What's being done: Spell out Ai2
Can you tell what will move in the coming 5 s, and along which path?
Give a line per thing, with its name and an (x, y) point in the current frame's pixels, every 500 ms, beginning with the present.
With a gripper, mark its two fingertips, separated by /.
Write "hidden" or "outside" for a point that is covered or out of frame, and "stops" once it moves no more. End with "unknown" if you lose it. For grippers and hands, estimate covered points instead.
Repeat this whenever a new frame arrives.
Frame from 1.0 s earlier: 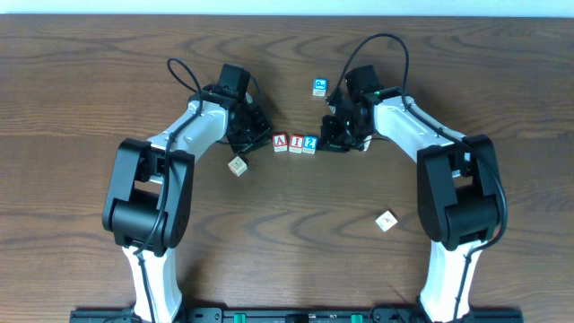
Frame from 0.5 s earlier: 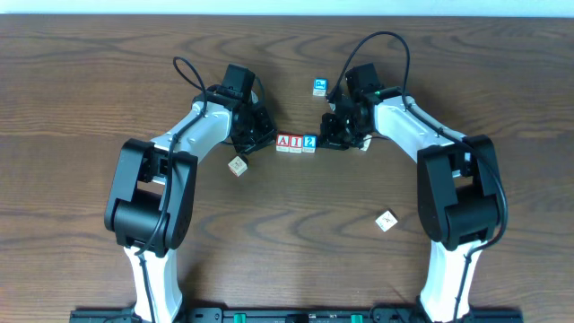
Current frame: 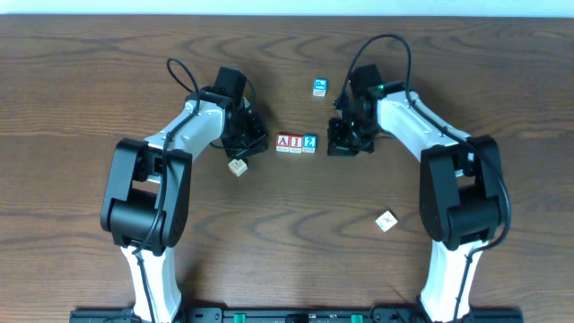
robot's left gripper: (264, 148)/(265, 147) (233, 123)/(234, 122) (190, 181)/(206, 185) (166, 197)/(216, 208) (145, 199)/(199, 208) (132, 210)/(182, 211) (147, 213)/(192, 215) stops
robot's right gripper: (330, 153)/(330, 153) (370, 119)/(370, 119) (424, 230)/(462, 221) (426, 253)/(485, 236) (426, 253)/(485, 236) (426, 253)/(485, 236) (426, 253)/(485, 236) (426, 253)/(485, 236) (426, 253)/(485, 236) (433, 234)/(496, 218) (421, 220)/(478, 214)

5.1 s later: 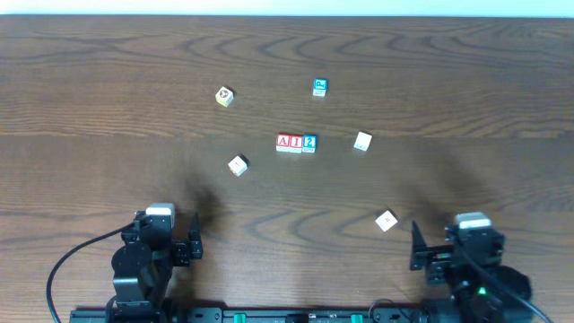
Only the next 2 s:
robot's right gripper: (414, 223)/(468, 217) (396, 232)/(442, 226) stops

